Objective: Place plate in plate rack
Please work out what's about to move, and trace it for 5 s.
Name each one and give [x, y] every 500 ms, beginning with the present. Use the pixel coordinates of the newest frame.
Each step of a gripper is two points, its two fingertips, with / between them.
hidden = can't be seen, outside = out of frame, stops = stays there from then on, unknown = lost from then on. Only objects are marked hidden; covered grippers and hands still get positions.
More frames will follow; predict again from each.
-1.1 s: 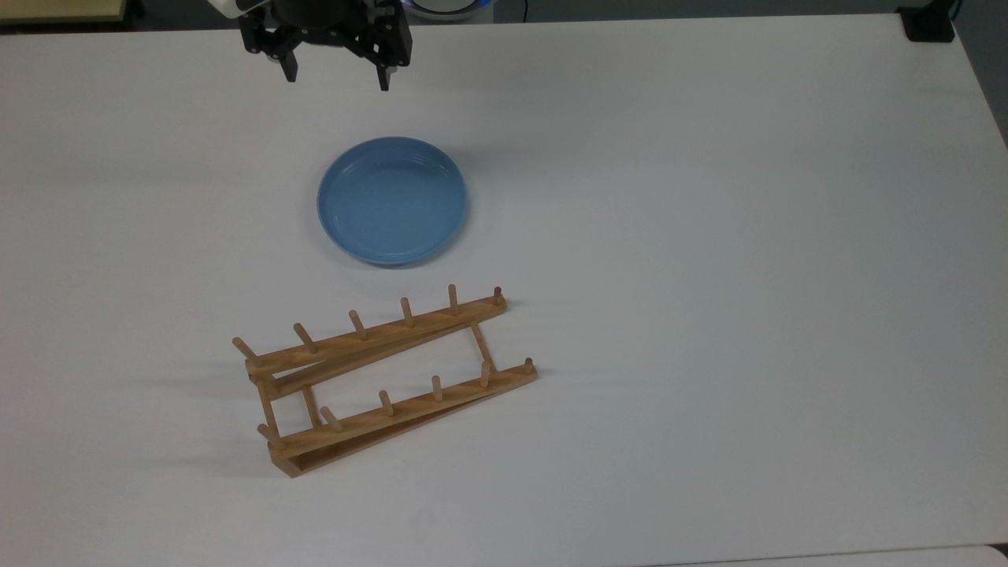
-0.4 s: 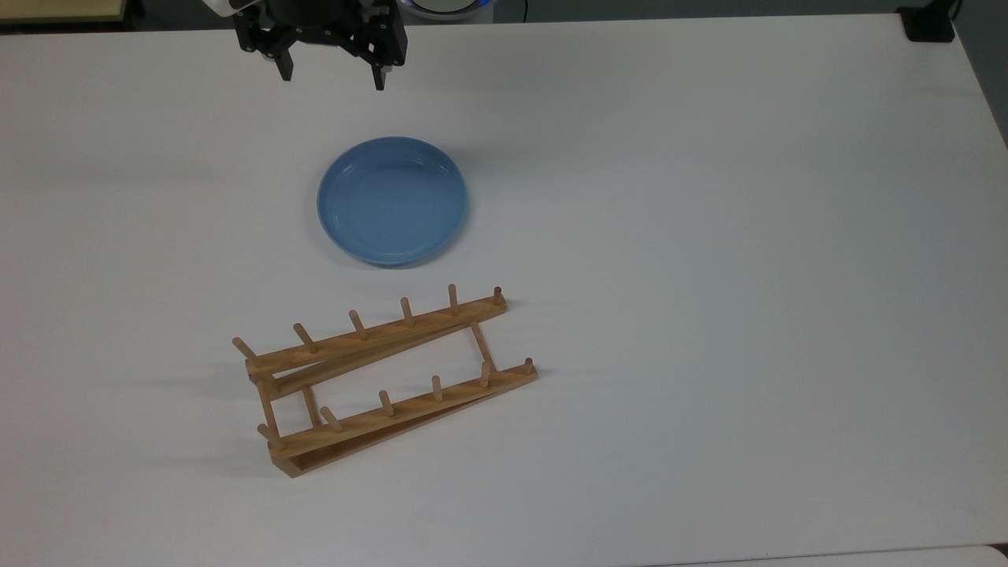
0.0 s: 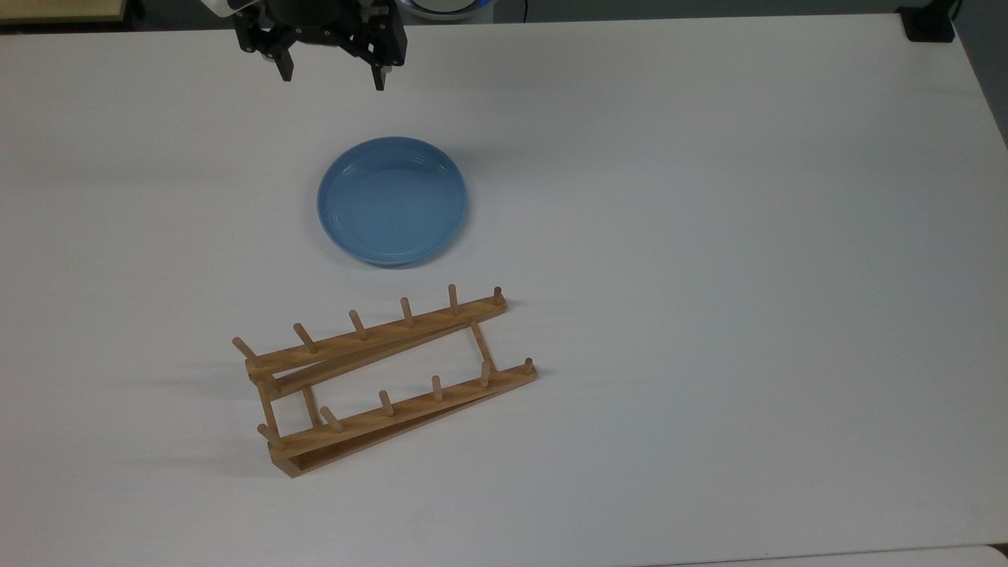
blue plate: [392, 202] [392, 202] [392, 202] [392, 202] [392, 202] [395, 203] [396, 203] [365, 184] [307, 176] [350, 264] [389, 296]
gripper: [293, 75]/[377, 83] [303, 110]/[383, 106] [288, 167]/[353, 154] [294, 211]/[339, 201] [308, 218]/[343, 209] [324, 221]/[338, 218] [336, 222]/[343, 221] [285, 179]/[290, 178] [217, 149]/[223, 149] [265, 202]/[271, 204] [330, 234]/[335, 236]

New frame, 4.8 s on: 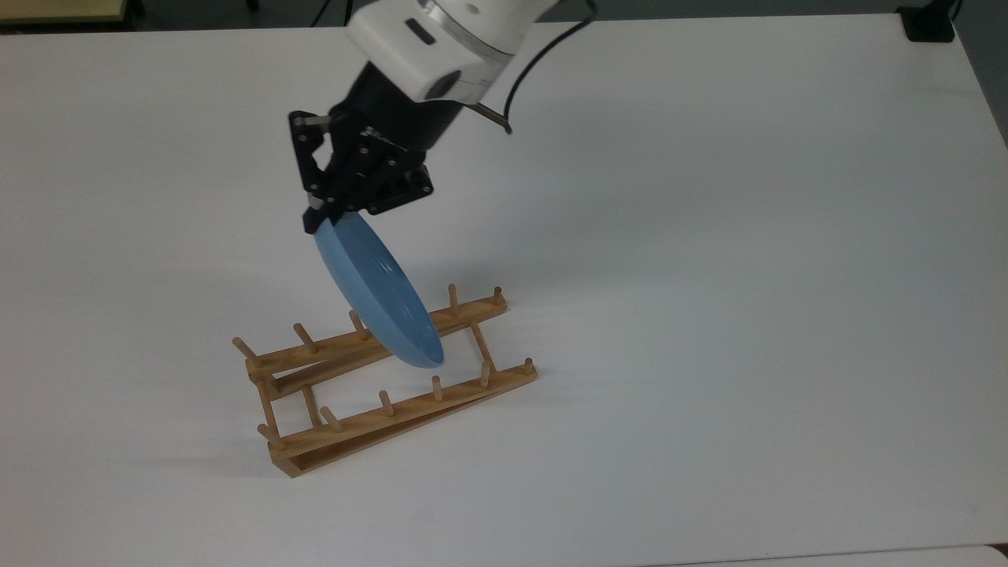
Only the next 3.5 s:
blue plate: [378, 288] [404, 306] [428, 324] [433, 328] [432, 322] stops
gripper: [306, 226]/[312, 228] [337, 246]/[342, 248] [372, 269]/[377, 271] [379, 280]/[383, 282] [360, 277]/[412, 294] [376, 272]/[455, 294] [388, 166]/[478, 180] [363, 91]/[446, 87]

